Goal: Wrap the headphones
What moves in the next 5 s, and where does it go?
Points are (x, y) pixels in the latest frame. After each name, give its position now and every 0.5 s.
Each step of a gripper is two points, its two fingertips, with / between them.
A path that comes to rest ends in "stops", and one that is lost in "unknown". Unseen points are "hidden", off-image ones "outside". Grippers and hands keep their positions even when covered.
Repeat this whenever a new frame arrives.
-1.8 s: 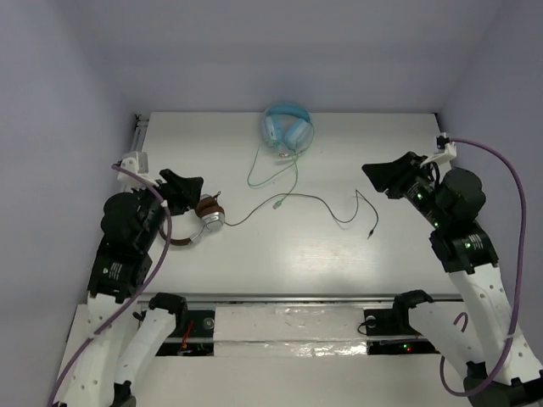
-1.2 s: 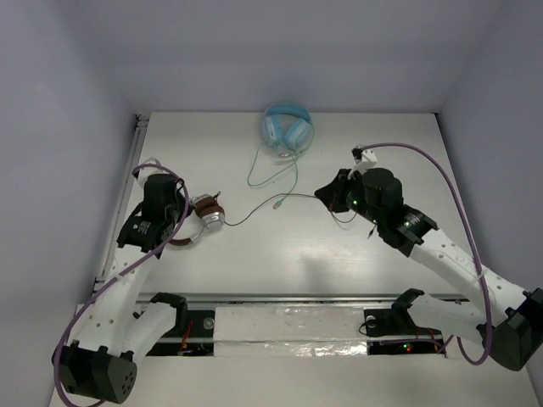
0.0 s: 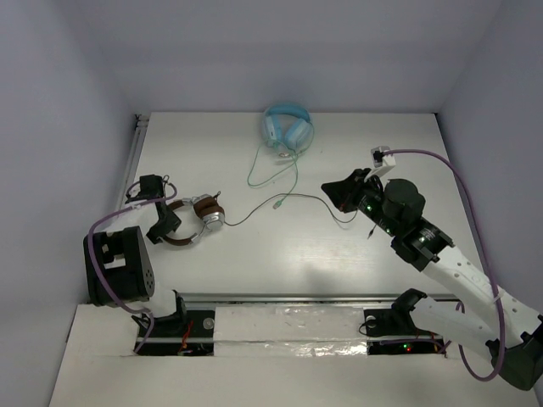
brown and silver headphones: (193, 220) (208, 209) (228, 183) (238, 177) (242, 175) (241, 169) (240, 164) (239, 151) (219, 154) (206, 166) (238, 191)
robot's left gripper: (161, 240)/(173, 231) (175, 227)/(178, 226) (196, 183)/(198, 182) (213, 177)/(215, 176) (216, 171)/(218, 170) (218, 158)/(220, 158) (222, 150)/(223, 150) (224, 146)/(225, 145) (182, 155)/(183, 153) (167, 177)/(169, 175) (204, 198)/(207, 196)
robot's right gripper: (323, 184)/(323, 184) (313, 187)/(324, 186) (292, 201)/(306, 196) (280, 201)/(293, 189) (279, 194)/(291, 182) (280, 189)/(288, 181) (275, 191)/(283, 183) (271, 191)/(271, 191) (266, 237)/(266, 237) (263, 276)/(263, 276) (265, 262)/(265, 262)

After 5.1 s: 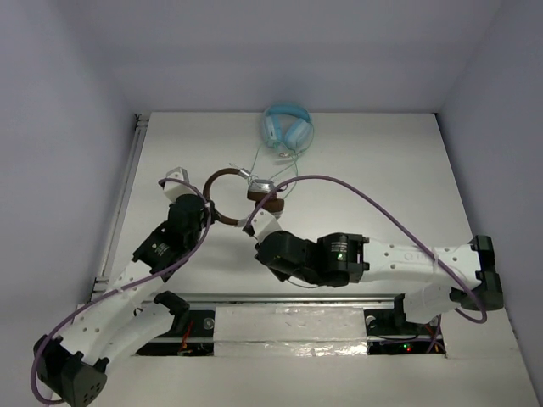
brown and silver headphones: (243, 197) (266, 221) (273, 231) (274, 225) (273, 209) (271, 198) (270, 175) (250, 152) (235, 162) (262, 204) (269, 227)
robot's left gripper: (209, 202)/(212, 201) (231, 211)/(234, 211) (246, 218)/(248, 219) (244, 198)/(246, 199) (250, 187)/(252, 188) (247, 169)/(249, 169) (245, 146)/(246, 146) (218, 134)/(220, 134) (195, 163)/(197, 162) (231, 204)/(234, 204) (233, 224)/(236, 224)
robot's right gripper: (270, 257)/(270, 257) (299, 226)/(299, 226) (318, 211)/(318, 211) (314, 205)/(314, 205) (294, 206)/(299, 203) (289, 218)/(294, 214) (280, 228)/(284, 223) (265, 251)/(265, 251) (249, 284)/(249, 284) (251, 263)/(251, 263) (289, 231)/(289, 231)

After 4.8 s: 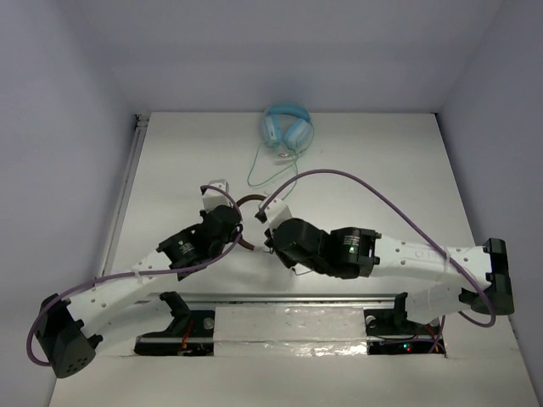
brown and silver headphones: (266, 226) (273, 230) (279, 234) (281, 226) (283, 213) (281, 197) (275, 177) (258, 167) (252, 185) (259, 209) (268, 220)
robot's left gripper: (232, 221)/(235, 220) (240, 229)/(243, 229) (246, 224)/(248, 224) (251, 216)/(253, 216) (254, 196)/(256, 196) (253, 181)/(255, 181) (246, 167)/(248, 166) (224, 170)/(226, 168) (210, 186)/(213, 185) (226, 213)/(229, 212) (241, 228)/(243, 227)
robot's right gripper: (275, 243)/(275, 243) (303, 215)/(303, 215) (313, 209)/(314, 208) (297, 210)/(301, 209) (289, 219)/(293, 216) (286, 222)/(291, 220) (288, 228)/(288, 228) (271, 253)/(271, 253) (258, 252)/(258, 252) (250, 237)/(250, 237) (259, 217)/(259, 217)

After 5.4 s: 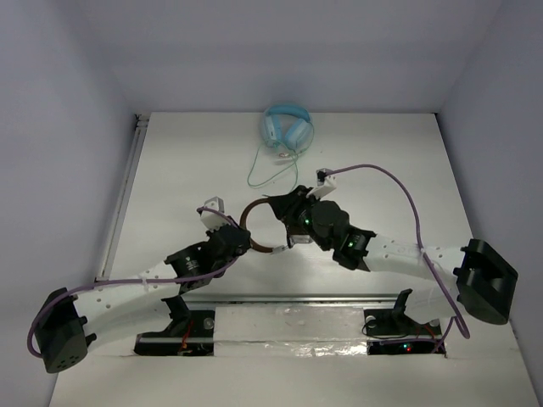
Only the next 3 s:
brown and silver headphones: (277, 226) (282, 241) (286, 239) (311, 227) (340, 204) stops
robot's left gripper: (246, 232)/(249, 231) (246, 243)/(248, 242) (251, 240)/(254, 240) (276, 223)/(279, 223) (309, 200)/(312, 200) (293, 188)/(314, 189) (249, 172)/(273, 174)
robot's right gripper: (269, 196)/(272, 197) (270, 191)/(275, 192) (305, 172)/(305, 172) (361, 194)/(361, 194) (383, 196)/(383, 196) (394, 195)/(396, 196) (416, 172)/(432, 182)

